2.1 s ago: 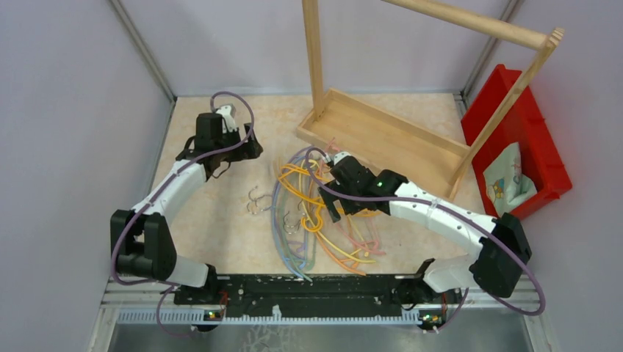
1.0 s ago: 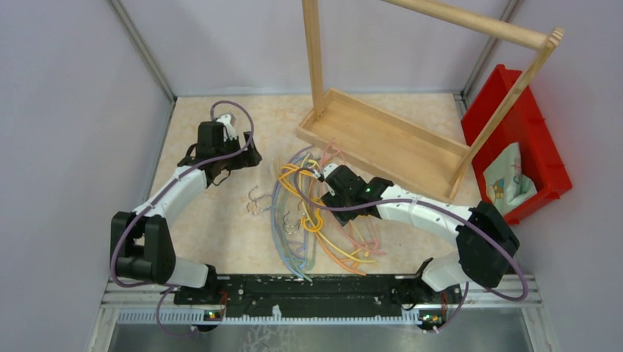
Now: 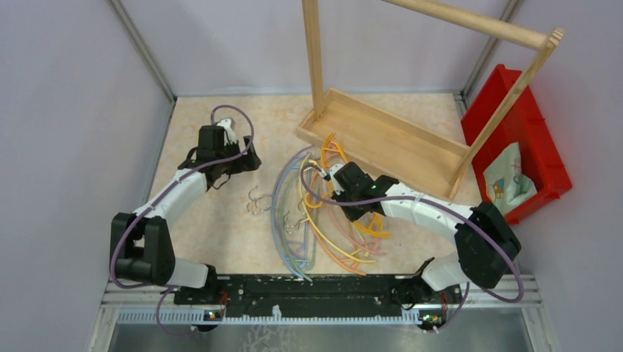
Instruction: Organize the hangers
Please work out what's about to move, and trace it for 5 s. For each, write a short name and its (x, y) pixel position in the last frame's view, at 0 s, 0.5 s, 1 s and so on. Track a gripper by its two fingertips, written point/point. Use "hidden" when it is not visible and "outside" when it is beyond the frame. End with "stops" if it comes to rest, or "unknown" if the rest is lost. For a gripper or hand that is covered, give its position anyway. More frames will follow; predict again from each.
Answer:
thick orange plastic hanger: (349, 189) (330, 192) (329, 196) (331, 196) (332, 194) (329, 175) (321, 160) (312, 154) (307, 160) (305, 160) (301, 159)
thick orange plastic hanger: (347, 192) (328, 194) (328, 199) (329, 199) (330, 197) (327, 178) (319, 162) (310, 156) (305, 162) (303, 162) (299, 159)
robot's left gripper: (237, 166)/(260, 161) (236, 166)/(259, 162) (235, 168)/(259, 164) (235, 169)/(258, 165) (234, 169)/(258, 165) (234, 170)/(258, 166) (254, 163)/(271, 162) (267, 142)/(272, 140) (268, 113)/(266, 111) (272, 122)/(270, 119) (277, 121)/(276, 117)
robot's right gripper: (348, 214)/(349, 214) (327, 202)/(328, 201) (331, 218)/(332, 217) (326, 216)/(335, 211) (328, 214)/(329, 214) (313, 185)/(314, 185) (309, 161)/(309, 161) (307, 161)/(307, 161) (305, 170)/(305, 170) stops

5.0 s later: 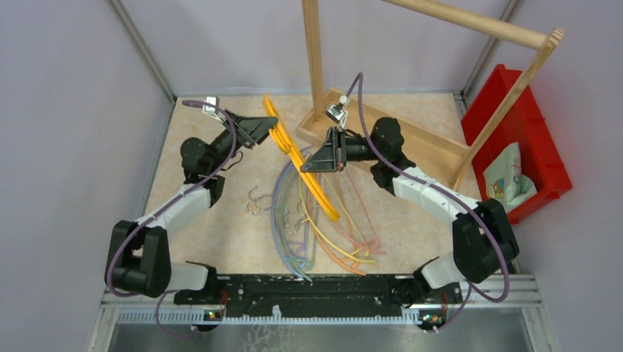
thick orange plastic hanger: (301, 159) (299, 158) (310, 147) (329, 125) (367, 57) (384, 41) (394, 38) (415, 43) (423, 49) (416, 58) (412, 60)
thick orange plastic hanger: (299, 159) (290, 154) (282, 158) (278, 173) (278, 175) (278, 176) (278, 177) (278, 177) (280, 177) (284, 177) (291, 166)
robot's left gripper: (278, 121)/(276, 117) (281, 118)/(281, 118) (284, 134)/(284, 134) (280, 145)/(280, 144) (281, 146)/(281, 146) (281, 147)/(281, 147) (281, 147)/(281, 147) (281, 148)/(281, 147) (281, 148)/(281, 147) (284, 145)/(284, 145) (291, 114)/(291, 113)
robot's right gripper: (300, 168)/(300, 169) (299, 169)/(299, 169) (305, 160)/(305, 160) (320, 140)/(321, 140) (350, 74)/(351, 74) (364, 52)/(364, 52) (375, 44)/(375, 44) (405, 43)/(405, 44) (410, 52)/(413, 67) (410, 94)/(426, 104) (348, 154)/(369, 148)

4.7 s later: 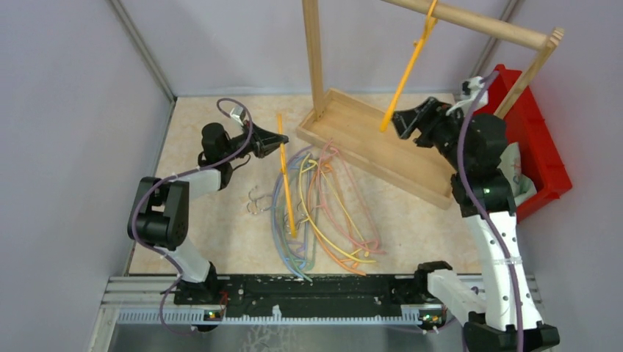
thick orange plastic hanger: (411, 60) (414, 60) (416, 59) (412, 61) (415, 60) (426, 64) (427, 66) (426, 65) (431, 64) (450, 68) (474, 74)
thick orange plastic hanger: (286, 175) (296, 158) (305, 141) (309, 134) (327, 125) (340, 84) (359, 56) (376, 47) (392, 45) (428, 57) (457, 67)
robot's left gripper: (288, 138)/(288, 138) (295, 102)/(295, 102) (299, 99)/(299, 99) (298, 87)/(298, 87) (290, 119)/(295, 103) (273, 125)/(285, 121) (268, 128)/(282, 125) (266, 134)/(281, 130) (267, 137)/(281, 132) (268, 139)/(282, 134) (268, 144)/(283, 139)
robot's right gripper: (391, 113)/(411, 117) (331, 172)/(352, 162) (310, 176)/(329, 163) (313, 171)/(323, 165) (332, 166)/(334, 165) (338, 121)/(340, 121) (336, 104)/(338, 104) (363, 79)/(365, 79) (371, 79)/(373, 80) (404, 88)/(406, 89) (426, 100)/(428, 101)

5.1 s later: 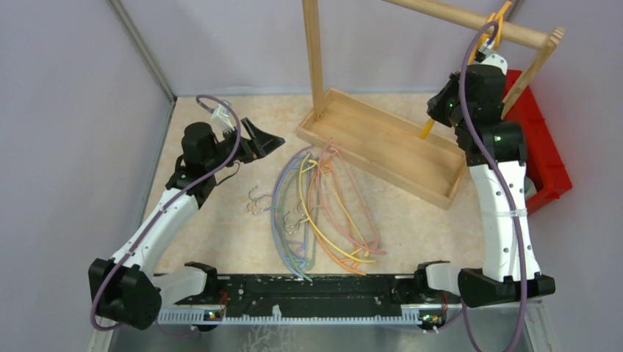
thick orange plastic hanger: (482, 76) (500, 83) (501, 87) (502, 88) (502, 89) (505, 92) (507, 99) (508, 100) (501, 100) (494, 100) (494, 101)
thick orange plastic hanger: (464, 70) (482, 77) (485, 78) (486, 80) (488, 82) (489, 85) (491, 94) (490, 96) (485, 96) (483, 96) (479, 96)
robot's left gripper: (268, 144)/(283, 139) (268, 146)/(283, 140) (268, 146)/(283, 141) (268, 148)/(283, 142) (270, 150)/(284, 144) (270, 156)/(284, 150) (270, 160)/(285, 153) (263, 170)/(279, 161) (257, 173)/(274, 164) stops
robot's right gripper: (433, 102)/(435, 103) (451, 110)/(453, 111) (443, 105)/(464, 117) (457, 109)/(485, 122) (476, 103)/(507, 114) (425, 98)/(436, 99) (352, 136)/(362, 133) (339, 212)/(347, 206) (337, 227)/(347, 220) (335, 233)/(343, 228) (338, 229)/(339, 229)

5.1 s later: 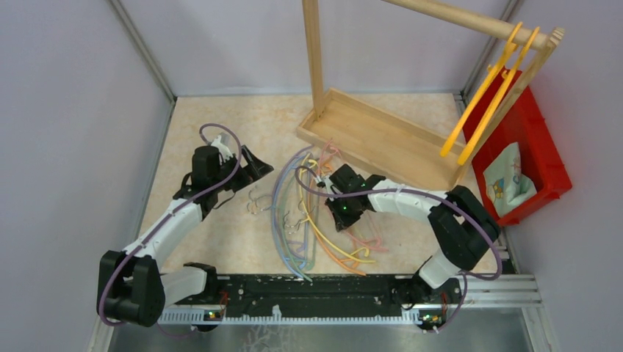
thin pink hanger: (349, 200) (343, 137) (334, 69) (325, 36) (320, 14) (324, 14) (338, 17) (346, 31) (340, 44) (350, 41) (344, 42)
robot's right gripper: (339, 228)/(339, 227) (319, 169)/(320, 168) (305, 96)/(306, 96) (287, 46)/(288, 46) (304, 22)/(305, 22) (308, 20)/(309, 21) (316, 24)/(320, 28) (317, 42)/(337, 55) (327, 60)/(357, 68) (334, 118)/(368, 113) (328, 182)/(352, 169)

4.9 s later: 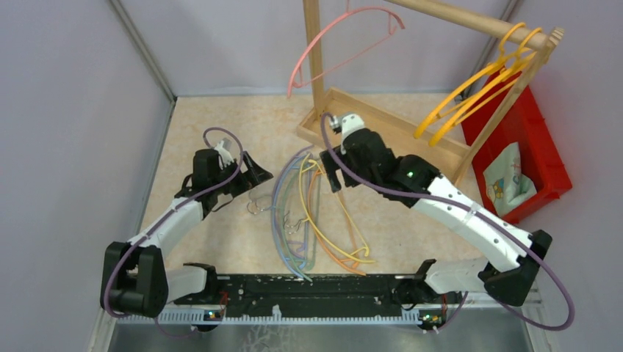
thin pink hanger: (342, 42) (345, 40) (346, 38) (348, 40) (335, 41) (337, 41) (339, 41) (335, 40) (326, 35) (332, 34) (337, 34)
thin yellow hanger: (331, 215) (331, 215) (331, 215) (333, 211) (346, 183) (363, 145) (371, 116) (352, 121) (360, 112) (372, 65) (368, 47)
robot's right gripper: (329, 175)/(355, 163) (319, 227)/(333, 214) (322, 247)/(332, 238) (327, 237)/(327, 237) (336, 208)/(337, 207) (348, 151)/(349, 151) (345, 137)/(346, 137) (328, 150)/(328, 150) (335, 139)/(336, 139) (346, 77)/(347, 77) (344, 49)/(345, 50)

